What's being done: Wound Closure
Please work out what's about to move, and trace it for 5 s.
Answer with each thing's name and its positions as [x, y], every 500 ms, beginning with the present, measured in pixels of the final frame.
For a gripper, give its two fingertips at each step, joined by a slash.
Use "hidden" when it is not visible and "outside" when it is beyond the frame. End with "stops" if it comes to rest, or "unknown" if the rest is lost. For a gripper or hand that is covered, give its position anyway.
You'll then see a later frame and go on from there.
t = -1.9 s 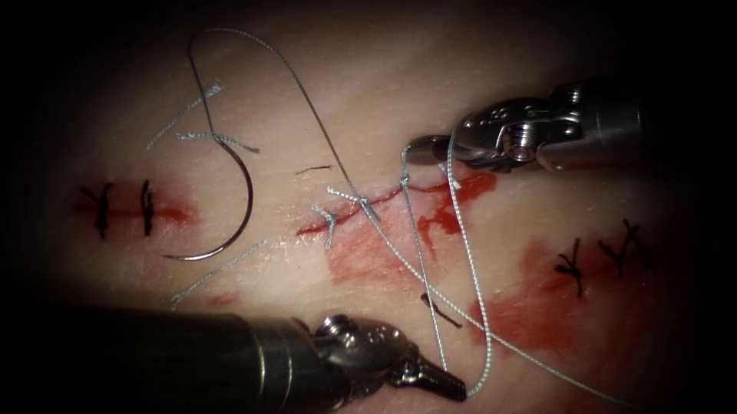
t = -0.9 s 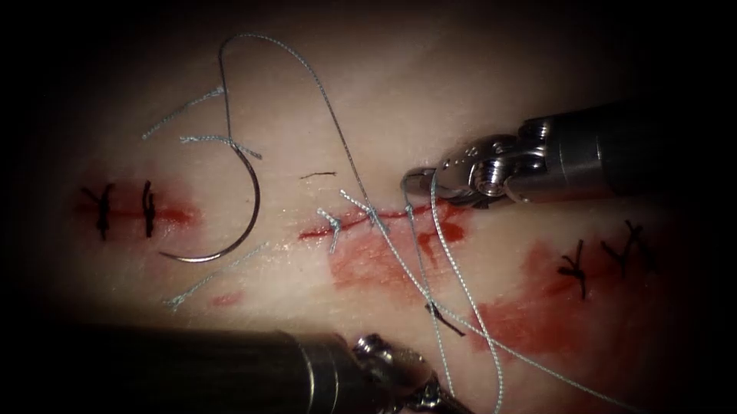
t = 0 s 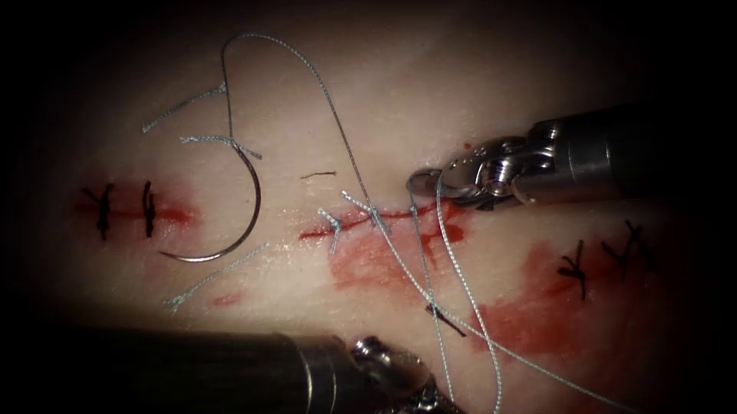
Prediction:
light blue suture thread: [458, 301] [464, 226] [435, 146] [429, 127] [418, 134] [410, 124] [411, 118] [408, 118] [406, 118] [410, 129] [419, 140]
left gripper: [477, 412]/[472, 412] [453, 292]/[450, 298] [425, 153]/[425, 162] [429, 113]/[430, 122] [417, 124]/[418, 132] [385, 140]/[386, 148] [375, 141]/[378, 149] [378, 131]/[381, 139] [379, 126]/[382, 134] [388, 145]/[390, 154] [397, 172]/[397, 181]
right gripper: [408, 187]/[411, 178] [420, 176]/[435, 140] [439, 178]/[459, 131] [380, 205]/[385, 188] [332, 208]/[335, 200] [358, 147]/[363, 137] [389, 112]/[396, 102] [388, 128]/[395, 120] [382, 139]/[400, 126] [379, 161]/[407, 136] [383, 193]/[405, 159]

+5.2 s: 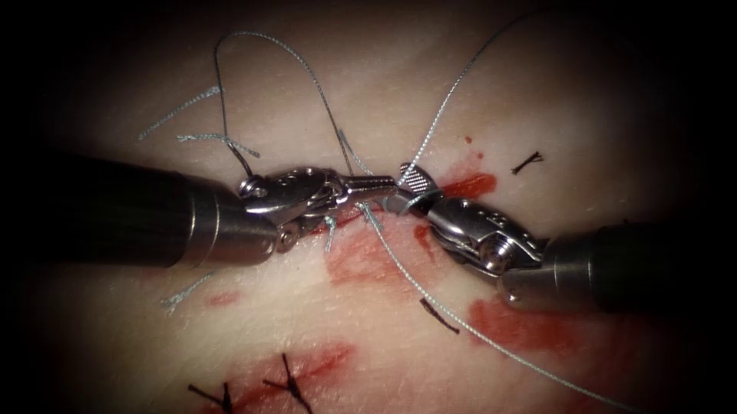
light blue suture thread: [424, 143] [424, 130] [421, 129] [422, 130] [392, 101] [380, 80] [380, 95] [366, 90] [361, 93] [356, 97] [354, 99]
left gripper: [396, 182]/[396, 190] [383, 195]/[383, 205] [385, 187]/[385, 197] [385, 187]/[385, 196] [363, 129]/[363, 137] [362, 83]/[363, 91] [363, 74]/[365, 82] [341, 46]/[343, 54] [330, 36]/[333, 43] [319, 25]/[322, 32] [314, 24]/[317, 32]
right gripper: [383, 204]/[403, 167] [360, 149]/[386, 130] [356, 154]/[382, 133] [343, 154]/[353, 144] [379, 159]/[385, 151] [409, 202]/[415, 193] [411, 255]/[413, 245] [393, 254]/[395, 245] [386, 246]/[388, 237] [379, 237]/[380, 228] [383, 238]/[384, 229]

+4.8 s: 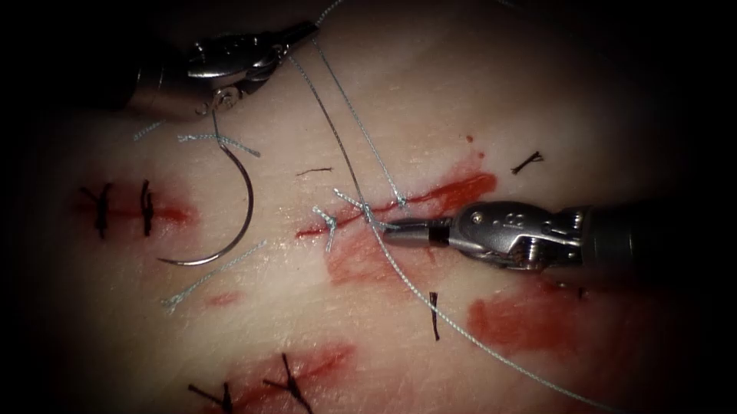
light blue suture thread: [355, 98] [353, 100] [357, 105] [368, 113] [386, 120] [392, 121] [396, 120] [400, 118] [403, 117] [402, 117] [410, 117]
left gripper: [314, 23]/[318, 31] [312, 26]/[316, 34] [326, 21]/[329, 28] [363, 3]/[367, 9] [371, 0]/[374, 1] [385, 0]/[388, 0] [395, 0]/[398, 0] [403, 0]/[406, 0] stops
right gripper: [383, 236]/[385, 227] [381, 242]/[382, 232] [392, 250]/[395, 228] [422, 262]/[429, 210] [441, 199]/[464, 152] [427, 200]/[454, 155] [397, 195]/[426, 150] [366, 183]/[396, 139] [342, 175]/[373, 131] [335, 168]/[367, 125] [343, 146]/[349, 138]

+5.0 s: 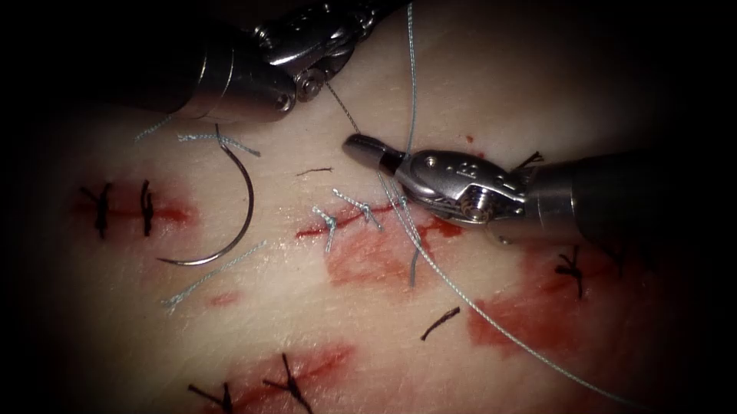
light blue suture thread: [410, 117] [395, 115] [357, 46] [431, 25] [374, 48] [391, 149] [390, 201] [393, 259] [401, 303] [407, 321] [411, 329]
left gripper: [405, 0]/[409, 0] [379, 0]/[382, 0] [272, 54]/[274, 61] [254, 15]/[261, 60] [210, 23]/[204, 127] [145, 81]/[134, 174] [152, 155]/[133, 253] [221, 273]/[190, 366] [305, 302]/[276, 373] [394, 257]/[376, 305] [423, 252]/[405, 290]
right gripper: [343, 146]/[349, 138] [346, 162]/[378, 120] [426, 154]/[455, 113] [434, 148]/[463, 107] [438, 147]/[466, 105] [435, 151]/[464, 108] [449, 174]/[475, 126] [494, 216]/[514, 162] [516, 247]/[530, 187] [515, 265]/[520, 201] [514, 275]/[515, 209]

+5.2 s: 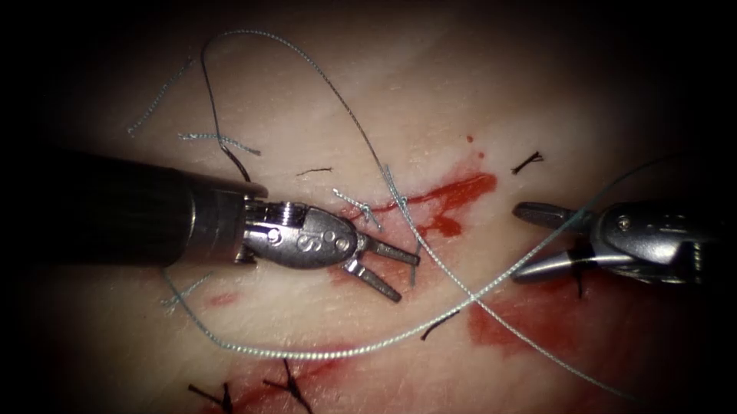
light blue suture thread: [412, 330] [409, 332] [407, 322] [404, 282] [399, 250] [393, 232] [387, 215] [382, 204] [377, 198] stops
left gripper: [418, 261]/[398, 299] [430, 254]/[409, 290] [422, 245]/[419, 254] [405, 216]/[402, 225] [396, 195]/[393, 205] [395, 187]/[392, 197] [393, 179]/[391, 189] stops
right gripper: [514, 276]/[514, 210] [509, 281]/[511, 214] [494, 278]/[498, 213] [456, 262]/[466, 200] [421, 244]/[435, 185] [392, 232]/[409, 173] [364, 219]/[383, 161] [345, 211]/[366, 154] [332, 207]/[355, 150] [326, 201]/[350, 145] [329, 195]/[345, 158]

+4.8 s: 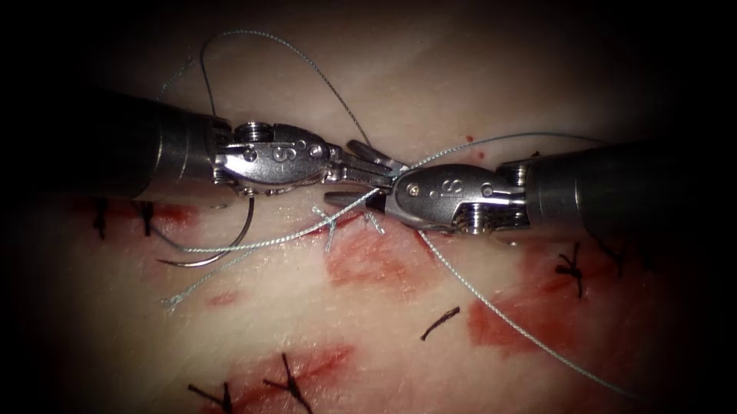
light blue suture thread: [374, 193] [374, 195] [374, 193] [368, 210] [368, 236] [368, 220] [365, 220] [363, 219] [363, 209] [366, 202] [364, 197]
left gripper: [394, 175]/[391, 184] [393, 174]/[390, 184] [381, 156]/[379, 167] [354, 129]/[352, 139] [306, 98]/[305, 108] [342, 105]/[342, 115] [371, 123]/[371, 134] [394, 138]/[394, 149] stops
right gripper: [325, 198]/[348, 144] [335, 190]/[340, 181] [333, 182]/[337, 174] [327, 222]/[356, 162] [370, 228]/[390, 168] [366, 207]/[390, 147] [359, 211]/[382, 155] [351, 213]/[373, 161] [340, 209]/[364, 158] [337, 202]/[366, 153] [334, 193]/[368, 147]

